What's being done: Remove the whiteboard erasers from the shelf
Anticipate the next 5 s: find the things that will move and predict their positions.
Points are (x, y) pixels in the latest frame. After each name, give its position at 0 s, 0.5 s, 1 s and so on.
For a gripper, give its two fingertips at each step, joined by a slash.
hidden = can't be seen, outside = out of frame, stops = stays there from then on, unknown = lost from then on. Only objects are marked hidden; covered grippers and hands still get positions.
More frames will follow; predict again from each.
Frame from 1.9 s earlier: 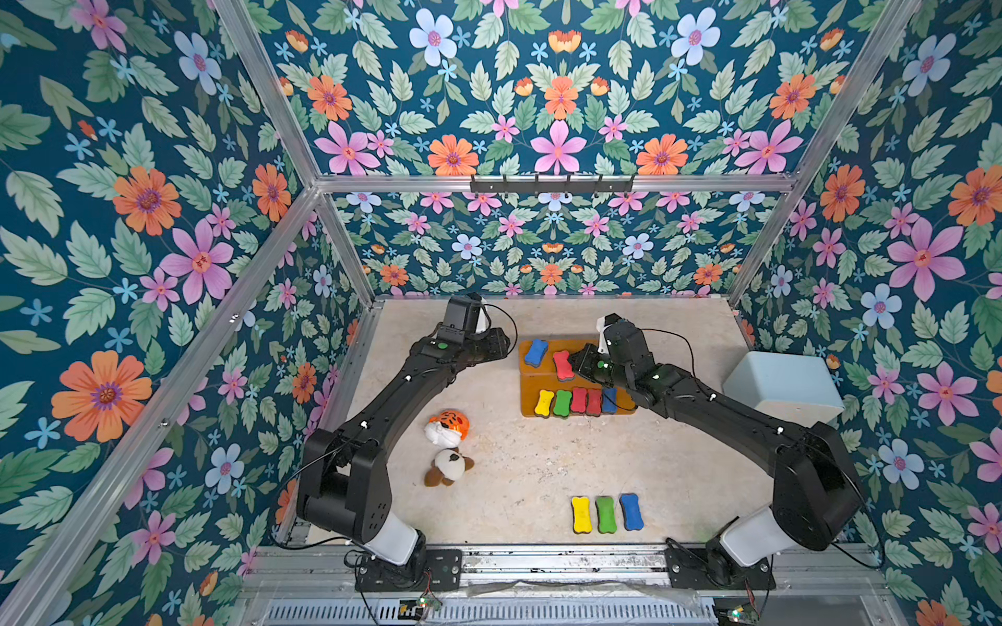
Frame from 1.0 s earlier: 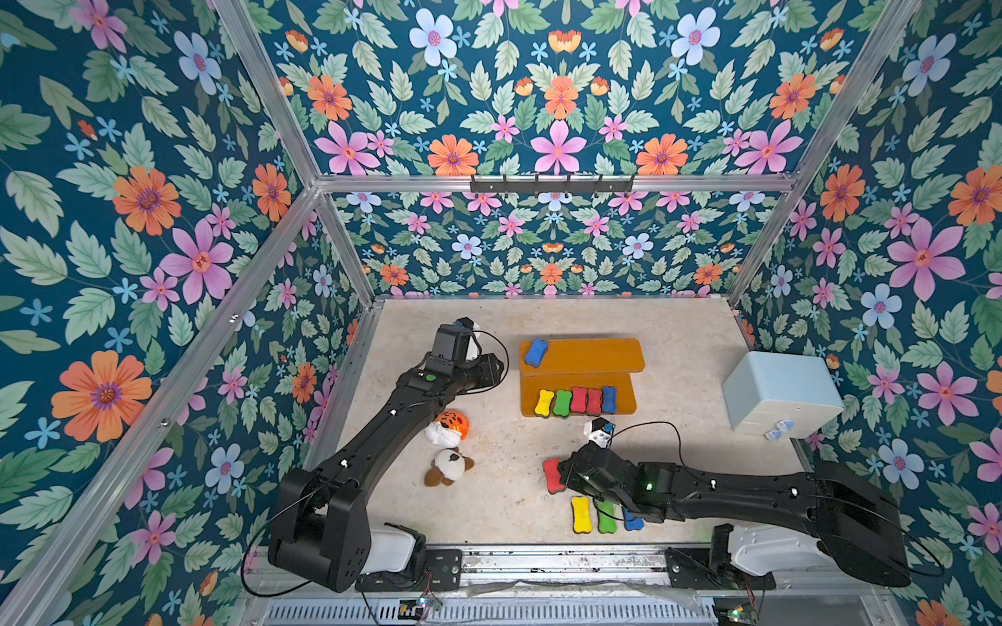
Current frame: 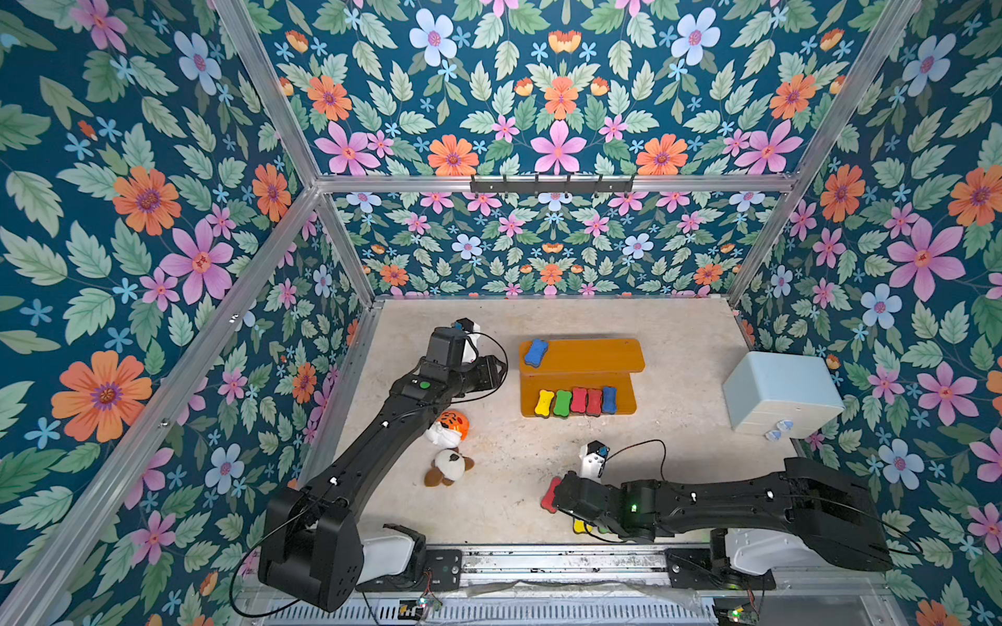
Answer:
red eraser: (553, 495) (553, 496) (553, 496) (553, 496) (552, 499) (549, 505) stops
left gripper: (506, 365)/(504, 376) (506, 365)/(504, 376) (506, 365)/(505, 376) (507, 366)/(506, 376) (507, 365)/(506, 376) (507, 365)/(506, 376) (507, 365)/(506, 376) (507, 365)/(506, 376) (523, 347)/(521, 362) (539, 339)/(534, 357) (544, 338)/(538, 360)
right gripper: (556, 493)/(556, 501) (557, 487)/(556, 501) (552, 476)/(552, 487) (546, 467)/(548, 475) (542, 472)/(545, 480) (535, 479)/(540, 487) (531, 485)/(537, 495) (531, 488)/(537, 498) (550, 442)/(554, 451) (566, 419)/(570, 427) (571, 416)/(576, 424)

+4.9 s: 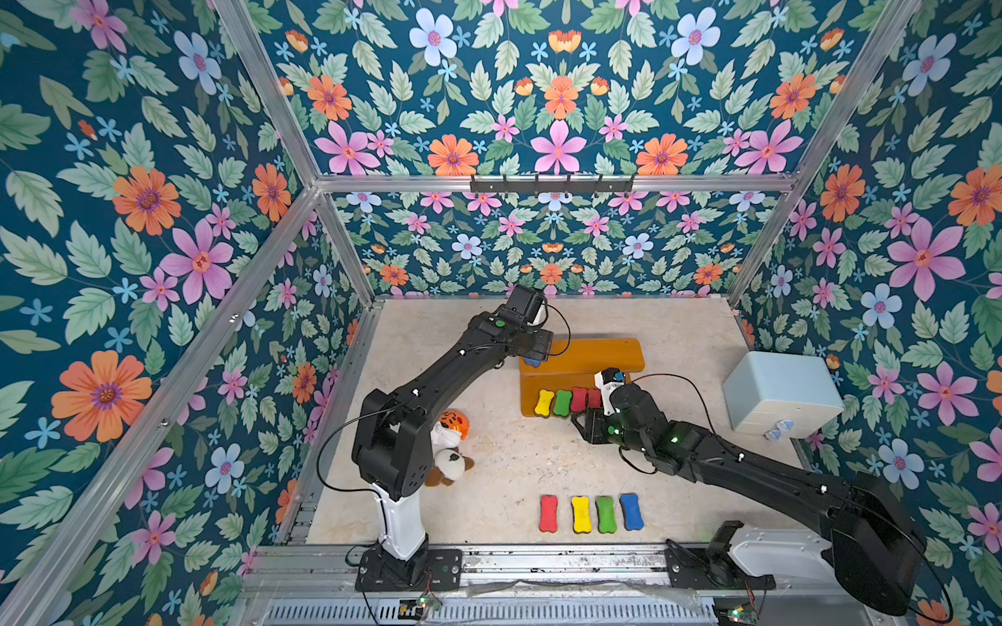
left gripper: (545, 338)/(539, 358) (542, 340)/(534, 365) (542, 340)/(534, 365) (541, 339)/(533, 364) (532, 344)/(524, 369) (521, 375)/(515, 402) (523, 425)/(518, 453) (526, 464)/(522, 494) (526, 493)/(523, 524) stops
right gripper: (571, 416)/(576, 424) (570, 416)/(575, 424) (572, 416)/(576, 424) (573, 416)/(578, 424) (576, 415)/(579, 423) (581, 414)/(584, 422) (586, 412)/(589, 420) (595, 411)/(598, 420) (604, 410)/(607, 421) stops

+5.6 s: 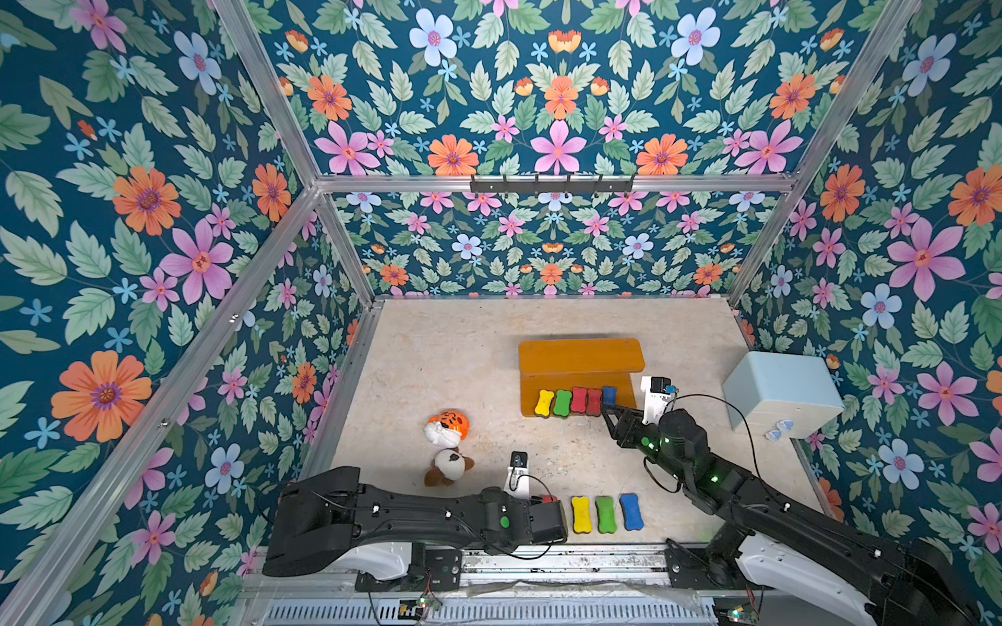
left gripper: (524, 495)/(521, 534) (529, 456)/(526, 487) (534, 408)/(531, 431) (531, 366)/(529, 381) (529, 357)/(528, 368) (531, 359)/(529, 368) (529, 361)/(525, 369) stops
right gripper: (603, 407)/(606, 418) (600, 401)/(605, 414) (603, 386)/(608, 399) (626, 365)/(630, 375) (634, 350)/(637, 359) (625, 346)/(627, 354) (612, 333)/(615, 340) (607, 322)/(610, 328) (612, 343)/(615, 349) (611, 361)/(614, 367) (608, 355)/(611, 362)

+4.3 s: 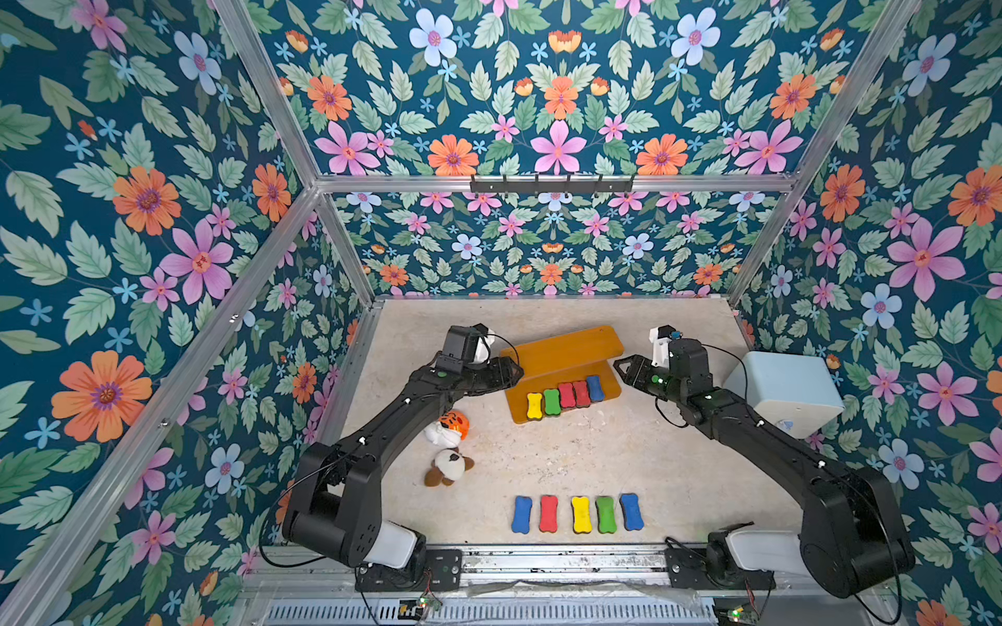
right gripper: (612, 363)/(615, 369) (609, 357)/(612, 364) (606, 351)/(609, 359) (607, 352)/(611, 360) (612, 368)/(615, 376) (609, 381)/(612, 389) (602, 377)/(606, 387) (598, 377)/(603, 387) (598, 379)/(602, 387) (602, 380)/(605, 386) (607, 379)/(609, 385)

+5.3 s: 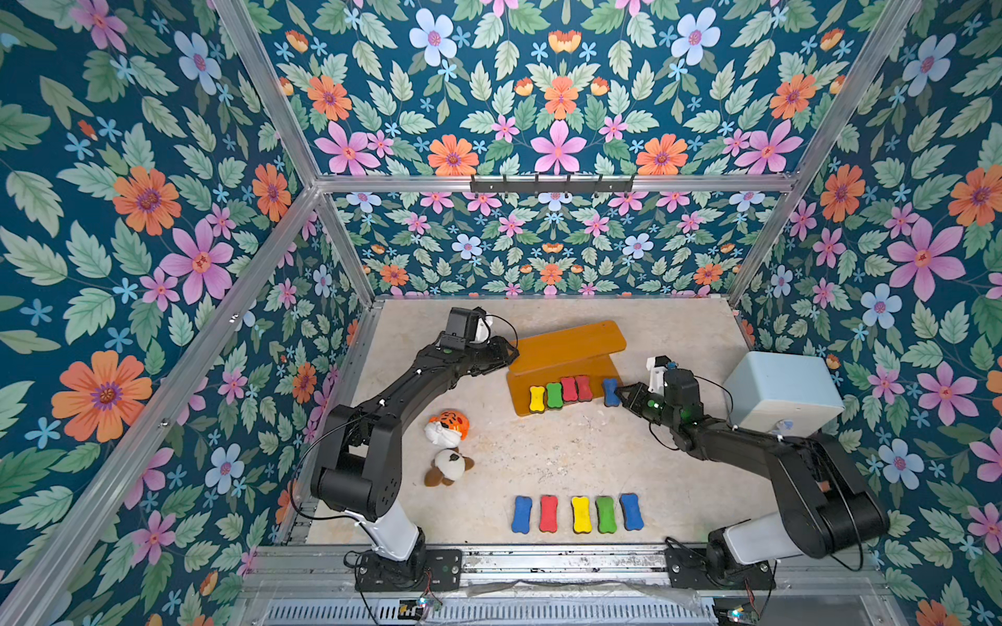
dark blue eraser: (611, 393) (623, 440) (623, 462) stops
right gripper: (615, 388)/(617, 394) (628, 437)/(629, 443) (628, 457)/(631, 463) (630, 454)/(634, 462) (621, 434)/(627, 444) (605, 398)/(610, 407) (595, 386)/(600, 396) stops

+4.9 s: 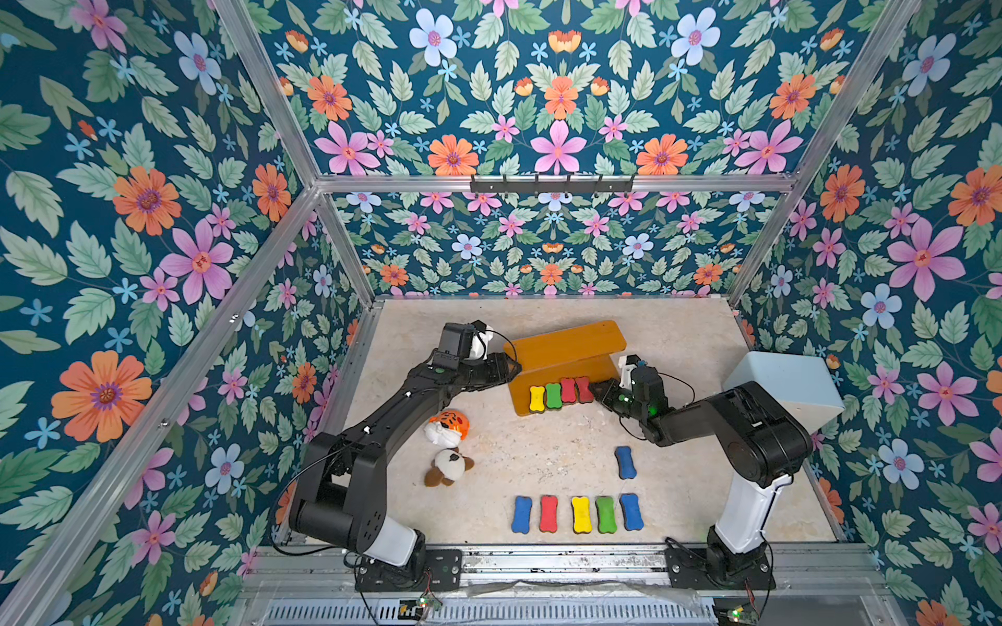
dark red eraser: (586, 390) (591, 405) (596, 420) (601, 435) (602, 449) (603, 462) stops
right gripper: (589, 385)/(592, 391) (595, 400)/(598, 406) (601, 415)/(603, 422) (607, 430)/(609, 437) (608, 442)/(610, 450) (609, 455)/(610, 464) (602, 442)/(609, 456) (593, 408)/(598, 419) (582, 392)/(586, 402) (578, 390)/(582, 399) (574, 388)/(578, 396)

